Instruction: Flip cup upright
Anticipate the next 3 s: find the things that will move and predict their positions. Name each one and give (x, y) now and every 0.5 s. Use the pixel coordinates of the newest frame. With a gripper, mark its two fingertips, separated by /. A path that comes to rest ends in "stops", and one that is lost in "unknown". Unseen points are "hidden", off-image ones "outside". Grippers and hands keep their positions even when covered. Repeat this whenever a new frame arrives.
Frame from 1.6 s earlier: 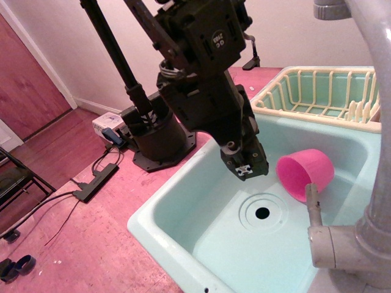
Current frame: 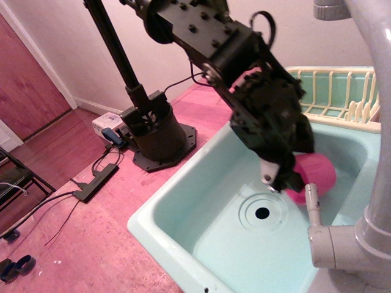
pink plastic cup: (308, 179) (302, 191) (268, 200) (225, 209) (224, 215) stops
black robot gripper: (299, 186)/(308, 150) (295, 191)/(305, 172) (262, 197)/(271, 185) (215, 203)/(224, 192) (220, 180)/(225, 170) (224, 136)/(226, 128) (225, 137)/(227, 129)

